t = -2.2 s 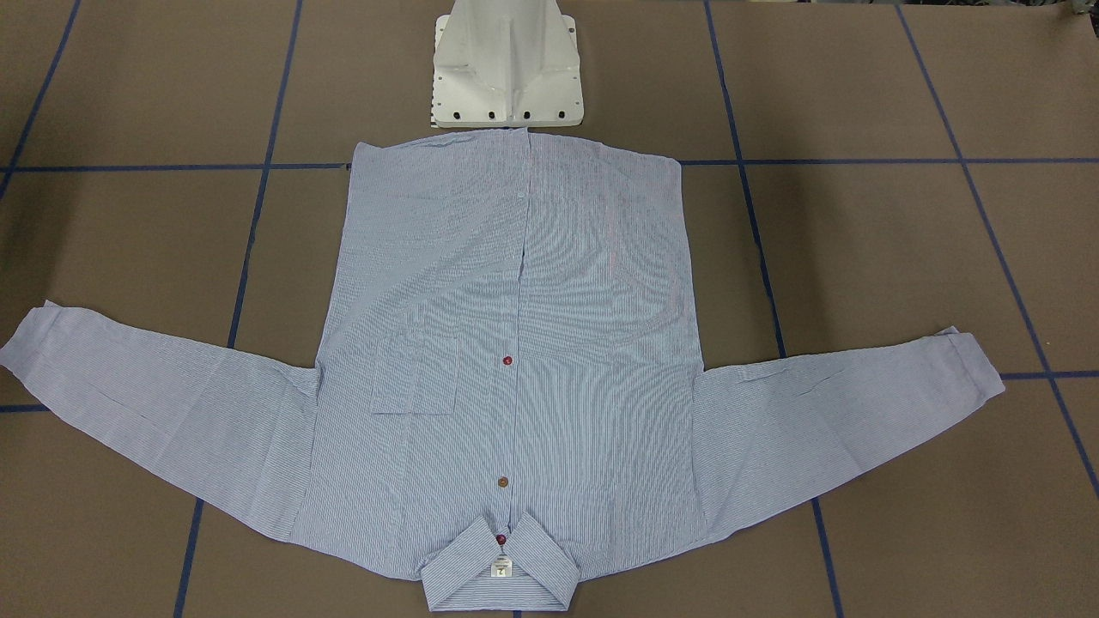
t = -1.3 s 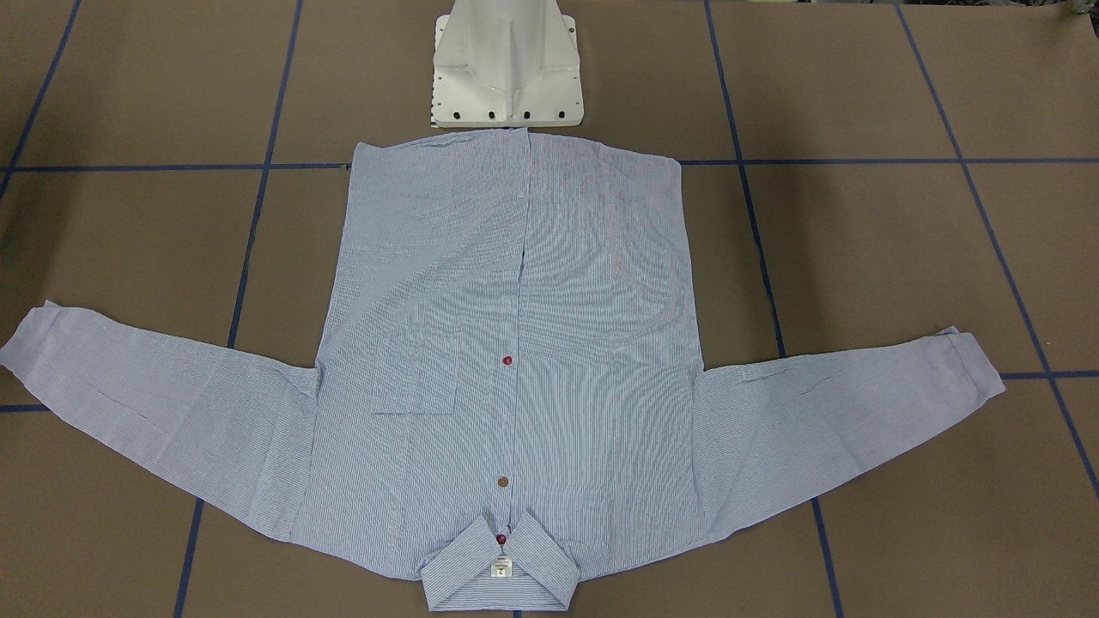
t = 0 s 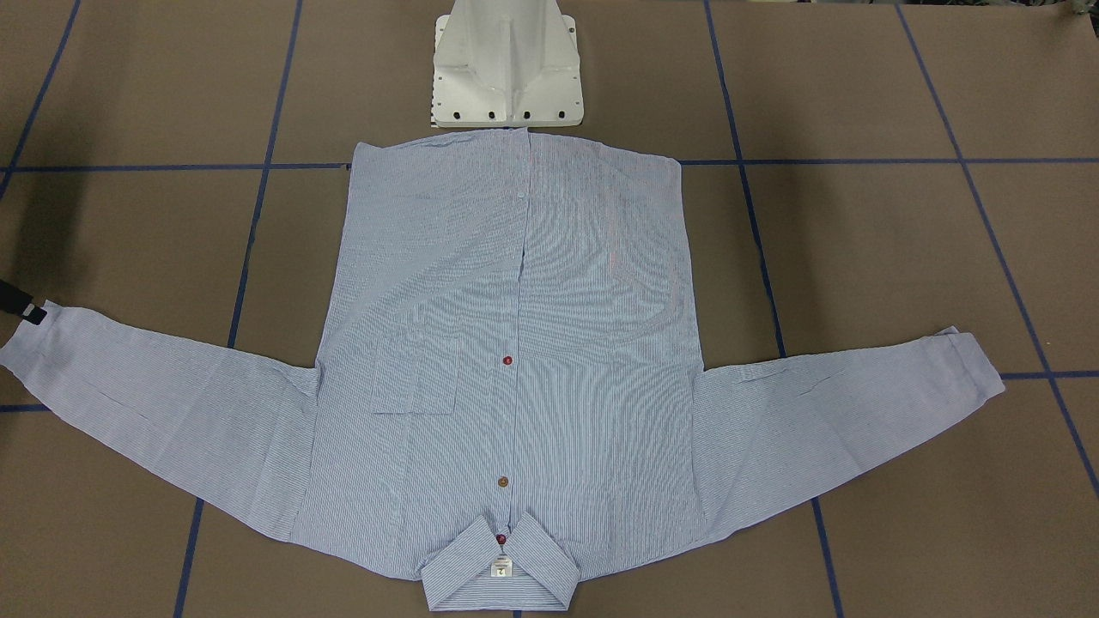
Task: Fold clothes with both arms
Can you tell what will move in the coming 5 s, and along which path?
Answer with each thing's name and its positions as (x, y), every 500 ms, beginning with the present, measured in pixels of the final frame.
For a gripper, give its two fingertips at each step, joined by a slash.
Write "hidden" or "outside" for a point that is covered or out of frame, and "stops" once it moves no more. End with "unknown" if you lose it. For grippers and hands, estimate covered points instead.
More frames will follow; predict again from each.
light blue striped shirt: (503, 374) (503, 374) (503, 374) (507, 375) (512, 376) (530, 377) (554, 378) (559, 377) stops
robot's left gripper: outside outside outside outside outside outside outside outside outside outside (1096, 322)/(1037, 318)
robot's right gripper: (40, 319)/outside (53, 324)/(15, 311) (55, 319)/(25, 307) (54, 305)/(53, 305) (87, 326)/(87, 326) (261, 370)/(260, 370) (506, 363)/(505, 363) (600, 366)/(599, 366) (616, 364)/(614, 364) (665, 357)/(621, 348) (624, 377)/(560, 359)

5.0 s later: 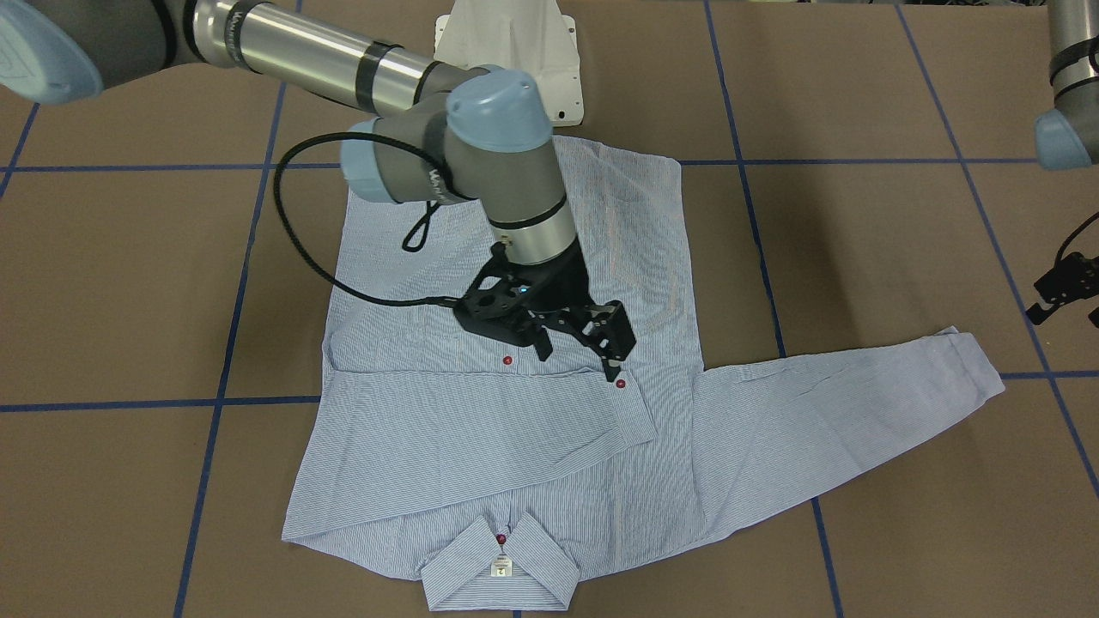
light blue striped shirt: (565, 376) (565, 376) (565, 376) (565, 376) (565, 376) (553, 373) (536, 370) (518, 366) stops
robot's left gripper: (1091, 323)/(1033, 320) (1026, 330)/(978, 330) (1002, 335)/(963, 335) (976, 343)/(946, 343) (953, 344)/(953, 344) (926, 364)/(926, 364) (749, 390)/(748, 390) (536, 351)/(535, 352) (452, 353)/(452, 353) (438, 355)/(432, 357) (429, 350)/(391, 361)
robot's right gripper: (613, 377)/(550, 359) (437, 363)/(383, 347) (364, 372)/(309, 356) (339, 371)/(285, 354) (345, 369)/(291, 352) (316, 381)/(262, 363) (202, 389)/(145, 374) (135, 373)/(78, 359) (127, 364)/(70, 350) stops

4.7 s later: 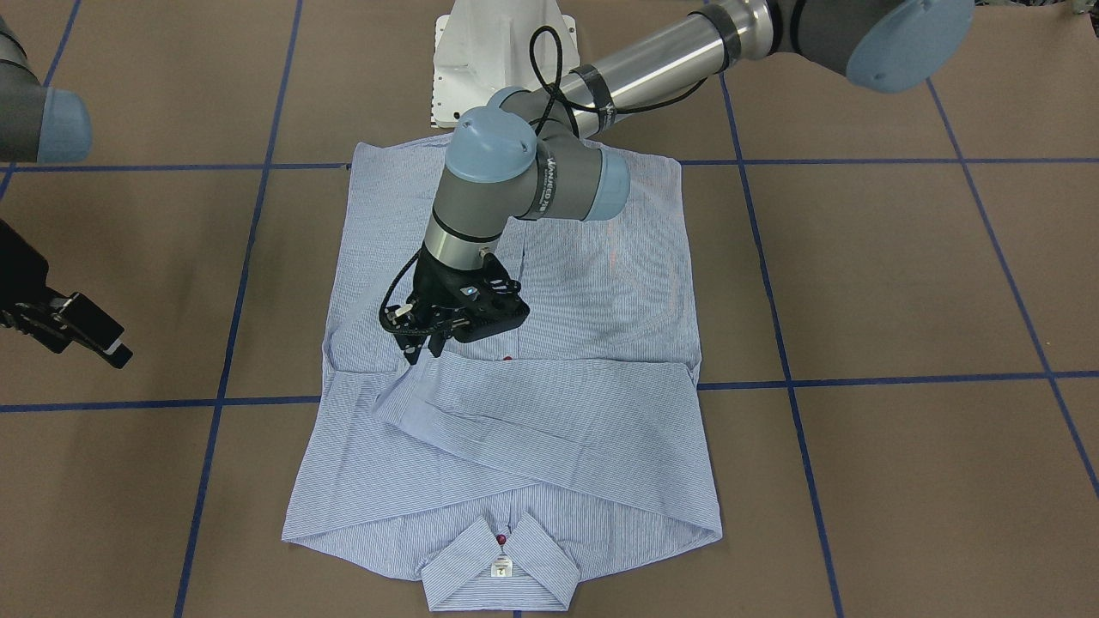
robot's left gripper: (427, 357)/(415, 361) (445, 340)/(408, 347) (568, 291)/(532, 288) (676, 257)/(642, 251) (718, 255)/(677, 246) (719, 254)/(678, 246) (719, 256)/(677, 248) (717, 258)/(676, 253) (715, 229)/(679, 231) (698, 173)/(667, 179) (690, 167)/(663, 173)
robot's right gripper: (124, 362)/(67, 349) (152, 344)/(98, 329) (293, 275)/(246, 259) (384, 176)/(343, 158) (392, 153)/(356, 135) (387, 158)/(353, 140) (380, 161)/(358, 148) (366, 156)/(365, 155) stops

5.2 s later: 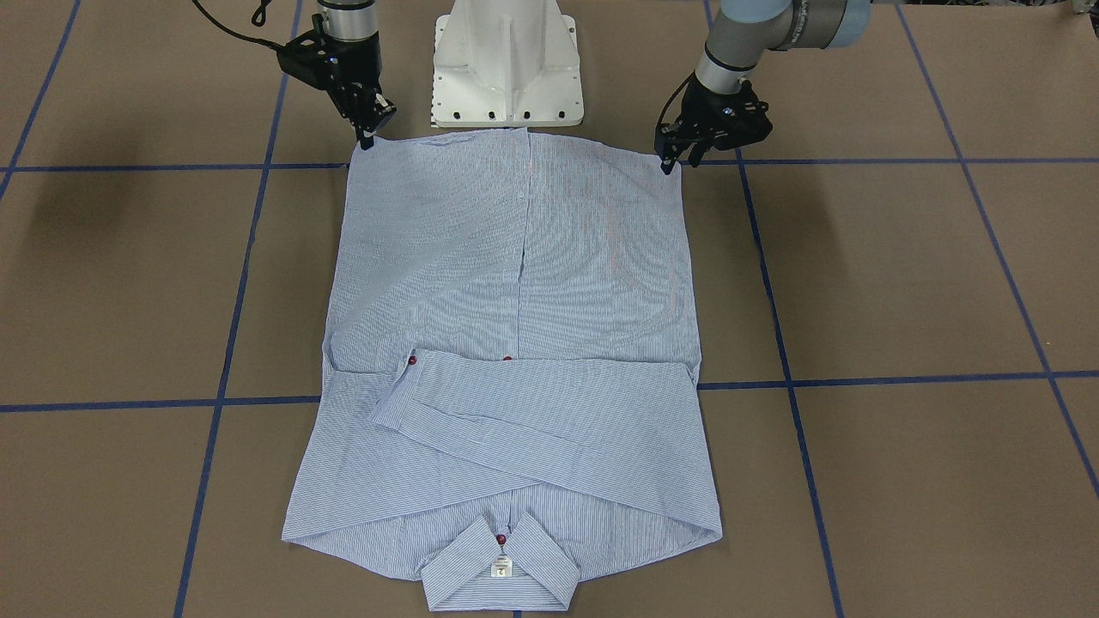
light blue striped shirt: (510, 364) (510, 364) (510, 363) (510, 360) (510, 358) (511, 352) (512, 345) (512, 365) (513, 386) (514, 405) (516, 422)
robot's left gripper: (689, 167)/(663, 173) (684, 164)/(661, 170) (678, 165)/(666, 169) (671, 165)/(670, 165) (662, 136)/(662, 136) (652, 101)/(652, 101) (673, 120)/(673, 120) (686, 176)/(686, 176) (727, 233)/(726, 233) (748, 318)/(748, 318) (735, 403)/(735, 403)
robot's right gripper: (367, 150)/(367, 149) (367, 149)/(367, 149) (367, 149)/(367, 149) (367, 149)/(367, 149) (365, 145)/(364, 144) (351, 129)/(350, 129) (364, 139)/(363, 138) (338, 166)/(337, 165) (301, 212)/(300, 212) (302, 311)/(301, 310) (316, 407)/(315, 406)

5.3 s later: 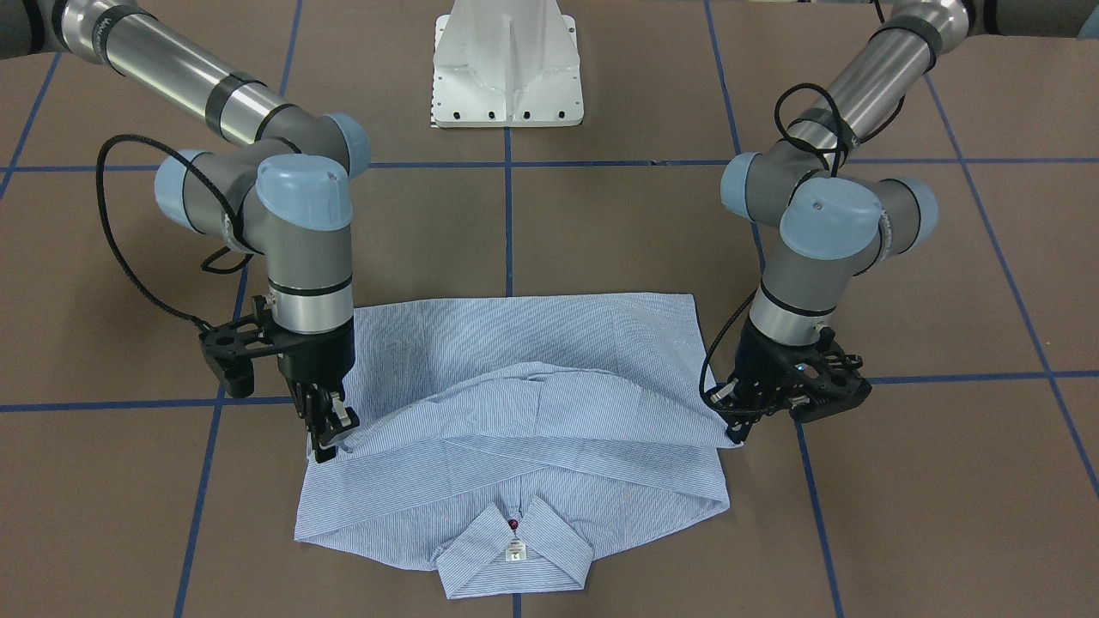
light blue striped shirt: (517, 433) (518, 437) (519, 439) (519, 439) (519, 439) (519, 439) (519, 439) (505, 413) (469, 343) (436, 278) (434, 258)
robot's left gripper: (734, 438)/(734, 438) (739, 484)/(738, 484) (765, 499)/(746, 505) (775, 492)/(748, 499) (791, 462)/(764, 468) (798, 456)/(772, 461) (799, 455)/(774, 461) (802, 455)/(776, 461) (801, 454)/(776, 460) (794, 443)/(769, 448) (735, 345)/(710, 348)
robot's right gripper: (324, 457)/(323, 457) (323, 493)/(322, 492) (322, 515)/(314, 504) (338, 495)/(307, 454) (349, 375)/(316, 347) (355, 338)/(324, 311) (353, 340)/(326, 315) (350, 330)/(343, 323) (341, 259)/(340, 259) (355, 88)/(354, 88) (371, 28)/(346, 14)

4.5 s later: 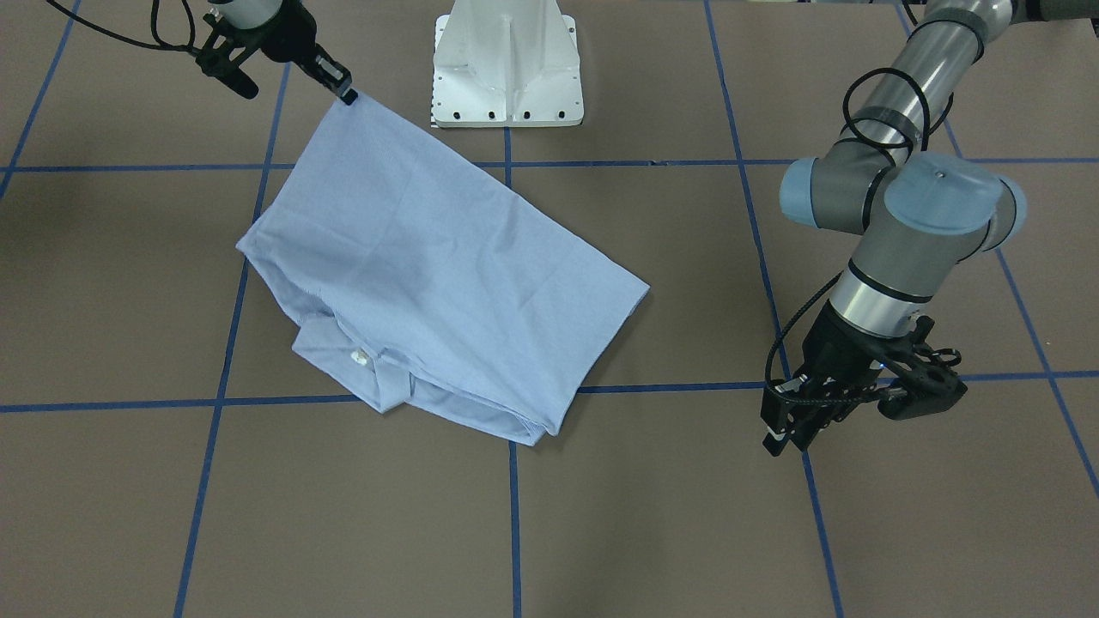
light blue striped shirt: (436, 280) (434, 260) (433, 245) (433, 245) (433, 245) (444, 259) (473, 294) (502, 329) (515, 345) stops
robot's left gripper: (796, 447)/(771, 452) (744, 357)/(718, 361) (661, 266)/(636, 270) (630, 258)/(606, 264) (622, 258)/(600, 264) (612, 267)/(610, 268) (635, 307)/(635, 307) (653, 430)/(653, 430) (667, 470)/(650, 474) (706, 417)/(677, 422) (711, 412)/(682, 417)
robot's right gripper: (353, 102)/(353, 102) (371, 27)/(348, 14) (349, 130)/(313, 99) (323, 255)/(289, 225) (323, 277)/(287, 249) (324, 277)/(288, 249) (325, 277)/(289, 248) (330, 275)/(294, 246) (391, 254)/(350, 233) (443, 219)/(405, 202) (453, 193)/(416, 175)

